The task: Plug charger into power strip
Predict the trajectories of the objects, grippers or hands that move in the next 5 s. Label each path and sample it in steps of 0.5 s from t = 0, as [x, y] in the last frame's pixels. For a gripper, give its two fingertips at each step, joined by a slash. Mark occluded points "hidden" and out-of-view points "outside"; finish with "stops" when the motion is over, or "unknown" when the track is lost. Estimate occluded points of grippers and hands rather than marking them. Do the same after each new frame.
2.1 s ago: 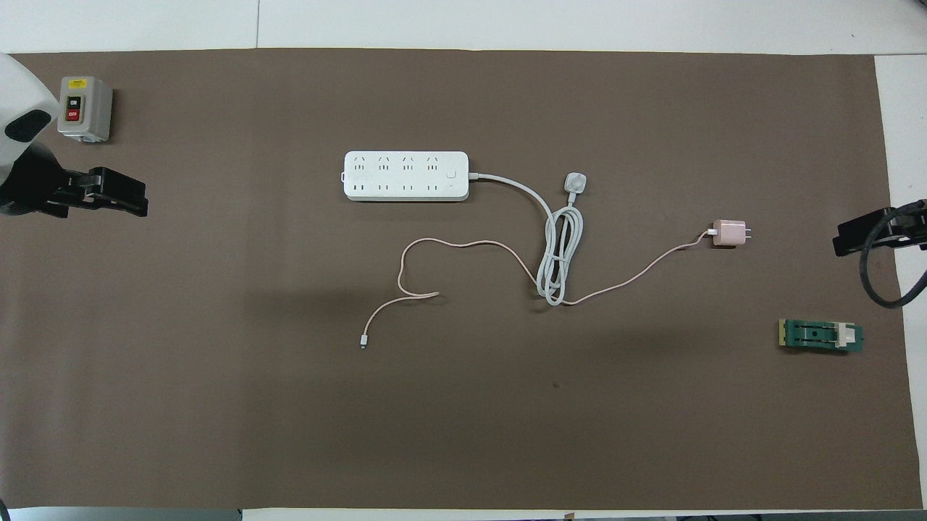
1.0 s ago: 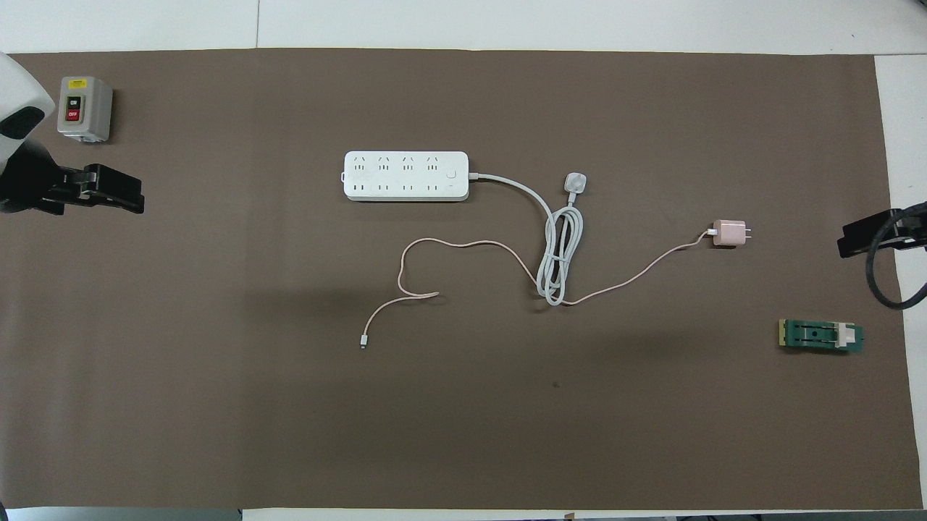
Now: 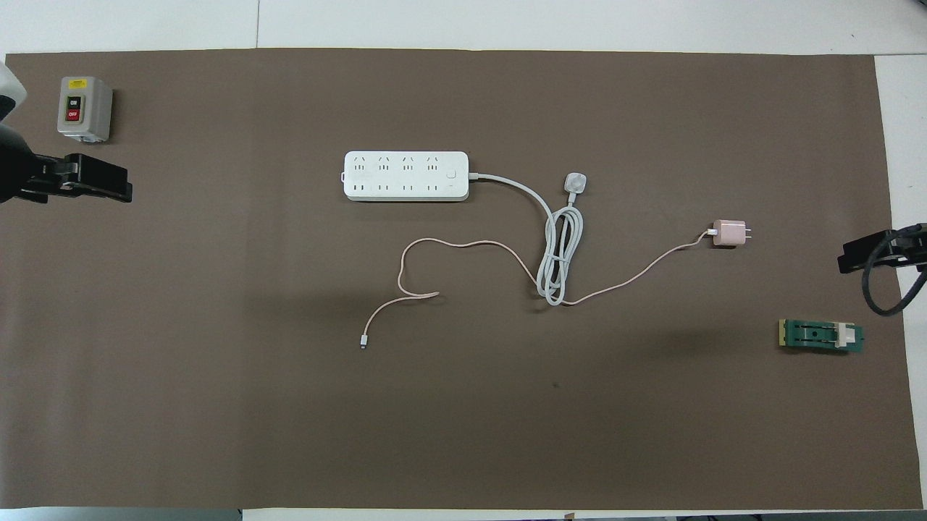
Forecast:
pink charger with cable: [730, 233] [730, 233] [730, 233] [730, 233] [730, 233] [730, 233] [730, 235] [726, 234] [676, 216] [593, 192] [500, 197]
robot's left gripper: [125, 192]/[46, 193] [185, 196]/[111, 192] [250, 196]/[190, 199] [314, 176]/[277, 195] [338, 151]/[334, 177] [362, 167]/[365, 187] [394, 173]/[399, 195] [399, 158]/[401, 182] [402, 160]/[405, 183] [415, 173]/[417, 194] [412, 174]/[417, 194]
robot's right gripper: [917, 264]/[844, 262] [836, 263]/[785, 230] [780, 252]/[756, 203] [753, 257]/[741, 208] [746, 261]/[737, 212] [740, 262]/[730, 214] [737, 260]/[729, 219] [730, 250]/[726, 223] [688, 218]/[682, 189] [588, 208]/[580, 176] [483, 218]/[477, 186]

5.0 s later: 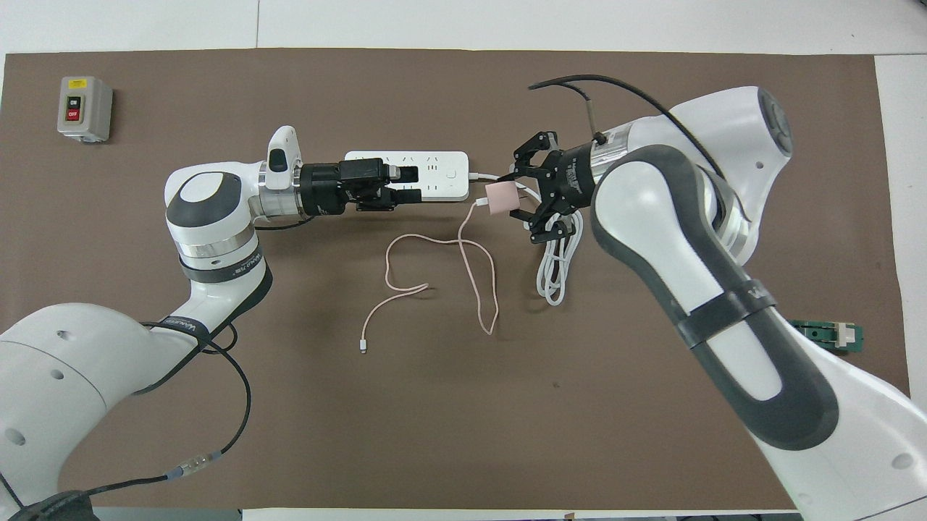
pink charger with cable: [503, 197] [450, 194] [439, 189] [433, 184] [433, 184] [433, 184] [433, 184] [433, 184] [434, 183] [434, 181] [408, 171]
robot's left gripper: [413, 174]/[418, 193] [387, 170]/[398, 187] [388, 170]/[396, 182] [397, 173]/[402, 192] [417, 184]/[418, 202] [424, 187]/[424, 205] [428, 181]/[429, 199] [426, 177]/[427, 195] [428, 176]/[429, 193] [430, 174]/[431, 180] [423, 165]/[424, 171]
robot's right gripper: [487, 217]/[480, 185] [458, 213]/[452, 182] [443, 204]/[440, 172] [442, 202]/[439, 170] [442, 202]/[439, 170] [442, 201]/[439, 170] [442, 201]/[439, 170] [442, 201]/[439, 170] [442, 201]/[439, 169] [442, 200]/[440, 168] [443, 200]/[441, 159]

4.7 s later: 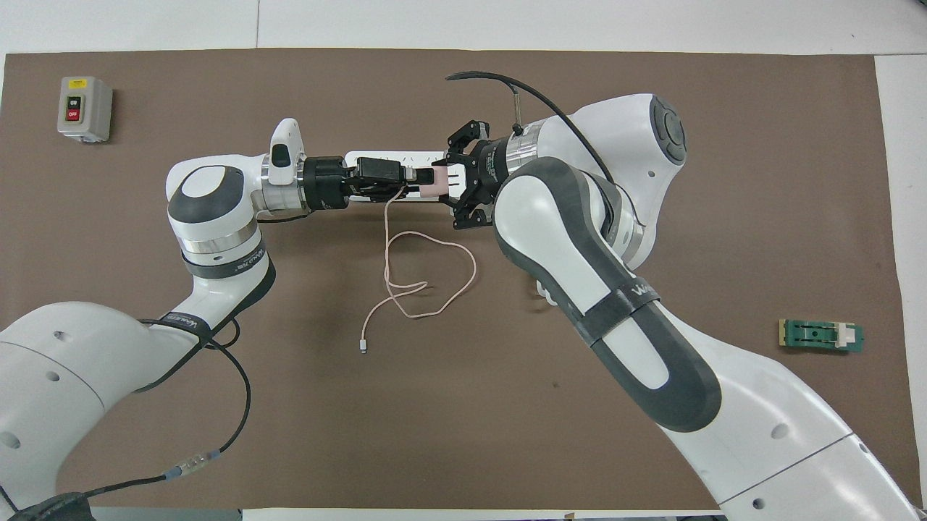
pink charger with cable: [433, 179] [390, 165] [349, 151] [280, 172] [194, 168] [163, 170] [199, 162] [264, 153] [331, 161] [354, 175] [359, 184]
robot's left gripper: [428, 172]/[429, 178] [411, 154]/[411, 160] [347, 141]/[341, 151] [265, 167]/[253, 176] [192, 153]/[178, 162] [166, 151]/[149, 164] [179, 150]/[164, 168] [273, 140]/[268, 160] [324, 149]/[324, 168] [350, 166]/[349, 184] [353, 176]/[352, 193]
robot's right gripper: [441, 197]/[438, 165] [450, 204]/[450, 148] [504, 186]/[505, 127] [578, 188]/[573, 127] [662, 210]/[638, 152] [738, 228]/[694, 181] [804, 223]/[743, 202] [863, 212]/[793, 206] [915, 218]/[836, 219] [916, 240]/[836, 243] [916, 242]/[836, 244]

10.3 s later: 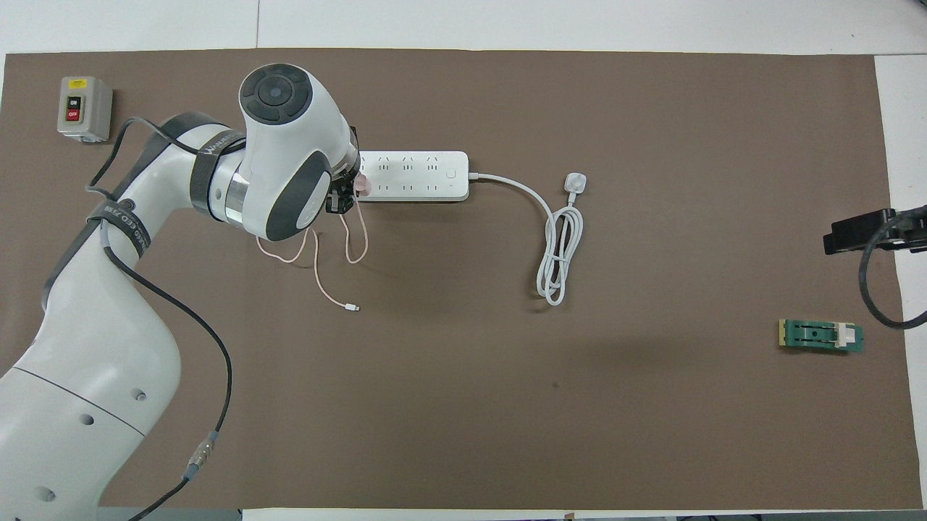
robot's left gripper: [353, 174]/[351, 191] [350, 170]/[347, 191] [300, 113]/[296, 168] [223, 99]/[197, 153] [137, 127]/[84, 163] [104, 166]/[41, 188] [118, 184]/[46, 205] [84, 178]/[11, 204] [56, 174]/outside [53, 198]/outside [81, 216]/[4, 233]

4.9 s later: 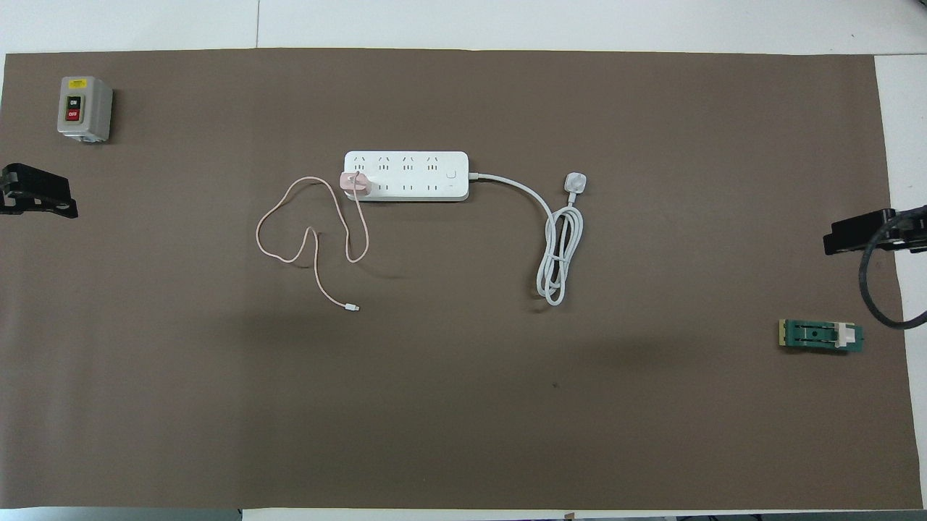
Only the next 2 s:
robot's left gripper: [75, 215]/outside [97, 223]/[23, 238] [97, 224]/[22, 239] [112, 232]/[39, 239] [115, 234]/[42, 236]

